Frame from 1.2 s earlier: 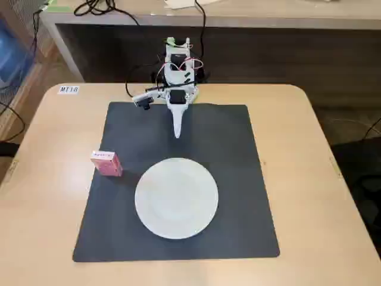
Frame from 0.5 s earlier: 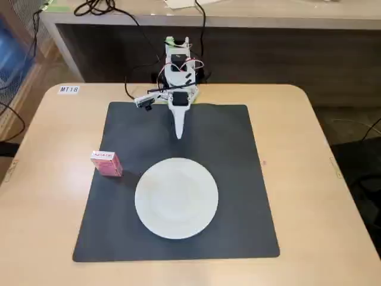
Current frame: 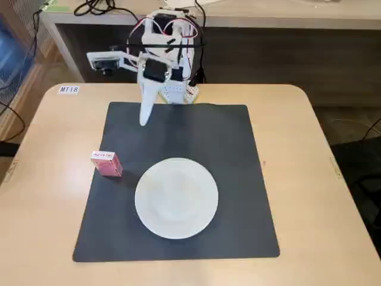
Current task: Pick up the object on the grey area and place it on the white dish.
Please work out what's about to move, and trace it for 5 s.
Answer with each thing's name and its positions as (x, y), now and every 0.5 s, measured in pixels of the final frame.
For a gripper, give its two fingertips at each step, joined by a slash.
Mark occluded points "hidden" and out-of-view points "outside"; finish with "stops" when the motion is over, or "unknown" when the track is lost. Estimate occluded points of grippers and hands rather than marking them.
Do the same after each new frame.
small pink box: (107, 164) (107, 164) (107, 164) (107, 164) (107, 164) (107, 164) (106, 167) (132, 175) (175, 185) (180, 187) (181, 188)
white robot gripper: (143, 125)/(145, 123) (121, 142)/(126, 134) (100, 159)/(108, 146) (89, 169)/(107, 144) (93, 177)/(112, 149) (99, 174)/(109, 161) (99, 174)/(106, 164) (127, 181)/(132, 169) (173, 192)/(174, 179) (178, 194)/(178, 183) (178, 194)/(178, 183)

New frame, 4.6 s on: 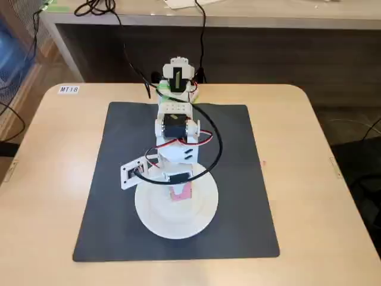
white robot gripper: (178, 194)/(178, 183) (179, 195)/(179, 183) (180, 201)/(179, 184) (183, 209)/(178, 182) (185, 211)/(178, 179) (177, 169)/(173, 149) (164, 90)/(165, 86) (161, 50)/(163, 49) (167, 96)/(168, 94) (171, 132)/(172, 129) (173, 137)/(174, 134)

